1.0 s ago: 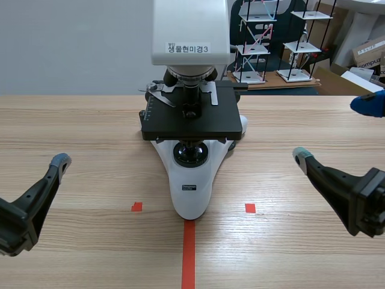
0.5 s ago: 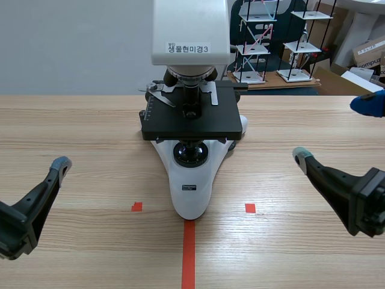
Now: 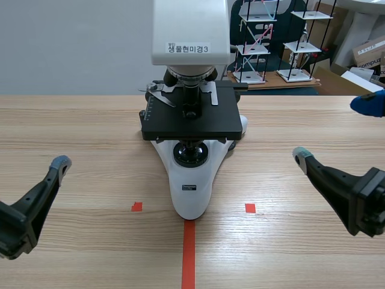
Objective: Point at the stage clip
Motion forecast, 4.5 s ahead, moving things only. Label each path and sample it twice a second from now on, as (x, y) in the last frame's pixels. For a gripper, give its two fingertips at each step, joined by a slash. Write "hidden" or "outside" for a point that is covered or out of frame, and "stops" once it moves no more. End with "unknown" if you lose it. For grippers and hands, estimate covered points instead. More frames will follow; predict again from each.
left gripper: (67, 159)/(0, 121) (38, 132)/(30, 125) (67, 99)/(62, 92) (94, 81)/(90, 74) (116, 81)/(113, 74) (135, 86)/(134, 79) stops

